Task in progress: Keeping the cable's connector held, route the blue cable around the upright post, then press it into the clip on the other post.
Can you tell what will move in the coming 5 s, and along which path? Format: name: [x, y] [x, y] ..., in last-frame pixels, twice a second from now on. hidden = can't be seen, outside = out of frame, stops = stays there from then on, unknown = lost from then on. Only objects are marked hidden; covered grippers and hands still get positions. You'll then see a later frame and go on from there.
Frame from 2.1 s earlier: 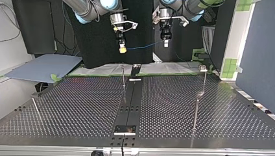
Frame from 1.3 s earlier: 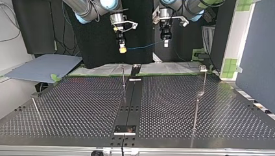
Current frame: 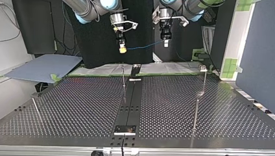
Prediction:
blue cable: [156, 43] [156, 43] [156, 43] [156, 43] [156, 43] [156, 43] [156, 43] [157, 43] [158, 42] [160, 45] [163, 51]
robot's left gripper: [166, 45] [166, 45] [166, 45] [166, 45] [166, 45] [166, 45] [166, 45] [166, 45] [171, 44] [171, 45] [174, 47]
robot's right gripper: [123, 50] [123, 50] [123, 50] [123, 50] [123, 50] [123, 50] [122, 50] [122, 50] [122, 43] [121, 42] [124, 51]

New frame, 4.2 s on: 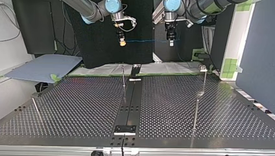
blue cable: [159, 41] [161, 48] [164, 54] [166, 60] [169, 69] [172, 78] [174, 87] [177, 96] [179, 106] [179, 107] [177, 107]
robot's left gripper: [171, 44] [172, 46] [176, 51] [184, 64] [188, 72] [200, 83] [211, 96] [217, 114] [225, 121] [218, 120] [211, 118]
robot's right gripper: [122, 42] [121, 44] [126, 56] [125, 69] [124, 75] [128, 83] [131, 93] [137, 98] [142, 109] stops

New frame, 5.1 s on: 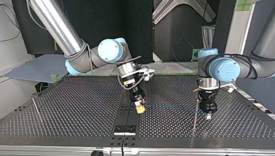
blue cable: [177, 107] [176, 104] [175, 101] [174, 98] [172, 96] [171, 93] [170, 92] [170, 91] [169, 90] [167, 90] [165, 89]
robot's left gripper: [208, 117] [201, 112] [201, 109] [195, 106] stops
robot's right gripper: [141, 107] [142, 100] [142, 90] [141, 82] [138, 77] [138, 72] [136, 66] [133, 59] [130, 55] [127, 53] [123, 53]

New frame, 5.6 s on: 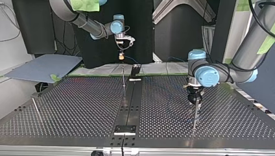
robot's left gripper: [194, 106] [195, 106] [195, 105] [193, 104] [190, 104] [191, 99] [195, 95] [202, 95] [202, 91] [201, 87] [203, 83]
robot's right gripper: [122, 56] [118, 52] [114, 51] [111, 46] stops

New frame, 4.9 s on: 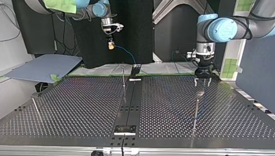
robot's left gripper: [202, 84] [209, 80] [216, 81] [217, 88] [214, 92] [207, 84] [206, 92] stops

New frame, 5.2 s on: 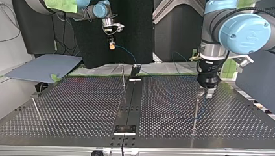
robot's left gripper: [206, 91] [192, 91] [179, 101] [160, 97] [166, 100] [167, 100] [171, 102] [172, 100] [171, 101] [172, 102] [171, 97]

